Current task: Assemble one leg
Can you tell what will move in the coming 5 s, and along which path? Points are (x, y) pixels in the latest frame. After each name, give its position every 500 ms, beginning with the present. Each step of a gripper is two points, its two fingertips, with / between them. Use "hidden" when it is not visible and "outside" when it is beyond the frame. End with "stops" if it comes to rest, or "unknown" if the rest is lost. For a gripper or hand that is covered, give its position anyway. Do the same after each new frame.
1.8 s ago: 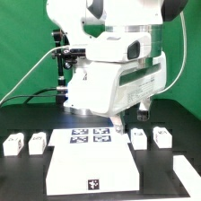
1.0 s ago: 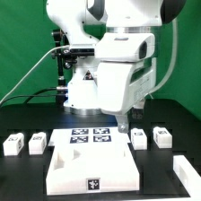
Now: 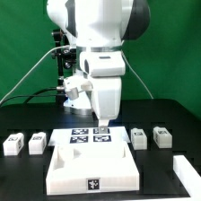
white square tabletop: (93, 168) (93, 168) (93, 168) (95, 171) (111, 175) (129, 180) (140, 184) (143, 184) stops
gripper: (101, 132)/(96, 121) (90, 157)/(86, 144) (89, 156)/(88, 148) (88, 152)/(88, 151) (88, 152)/(88, 151) (115, 159)/(115, 158) (131, 163)/(131, 162) (131, 166)/(129, 159) (132, 171)/(128, 155) (132, 171)/(127, 155) (145, 152)/(147, 139)

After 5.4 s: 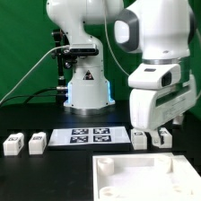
white table leg with tags: (163, 137) (163, 137) (163, 137) (163, 137) (163, 137) (163, 137) (163, 137) (163, 138) (163, 135) (160, 118) (157, 104)
gripper: (164, 142)/(181, 132) (165, 140)/(190, 132) (157, 137)/(184, 131) (156, 129)/(182, 124) (157, 131)/(184, 127) (154, 133)/(179, 130) (155, 136)/(177, 134) (160, 135)/(172, 134) (160, 135)/(171, 134) (153, 107)/(166, 104) (150, 97)/(165, 93)

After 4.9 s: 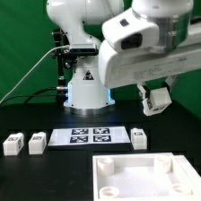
white table leg with tags: (157, 102) (157, 110) (166, 127) (171, 132) (176, 151) (179, 157) (181, 160) (180, 165) (180, 167) stops
gripper: (148, 96)/(163, 93) (147, 100)/(163, 97) (153, 115)/(171, 112) (157, 119)/(175, 116) (163, 140)/(180, 137) (168, 146)/(184, 143) (168, 149)/(185, 145) (166, 156)/(183, 153) (167, 157)/(184, 154) (156, 159)/(193, 152) (156, 159)/(193, 152)

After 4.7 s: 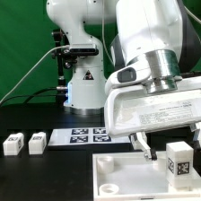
gripper: (156, 159)/(193, 152) (156, 153)/(194, 145) (165, 136)/outside (160, 148)/(198, 138) (156, 154)/(195, 145) (156, 160)/(197, 153) (168, 157)/(187, 156) (174, 157)/(188, 163) (178, 156)/(188, 166) (168, 155)/outside (164, 161)/outside

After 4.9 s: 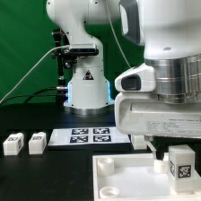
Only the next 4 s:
gripper: (164, 159)/outside (168, 162)/outside (174, 161)/(194, 162) (176, 160)/(189, 167) (182, 159)/(190, 168) (172, 158)/outside (164, 164)/outside (164, 166)/(199, 163) (173, 164)/(192, 166)

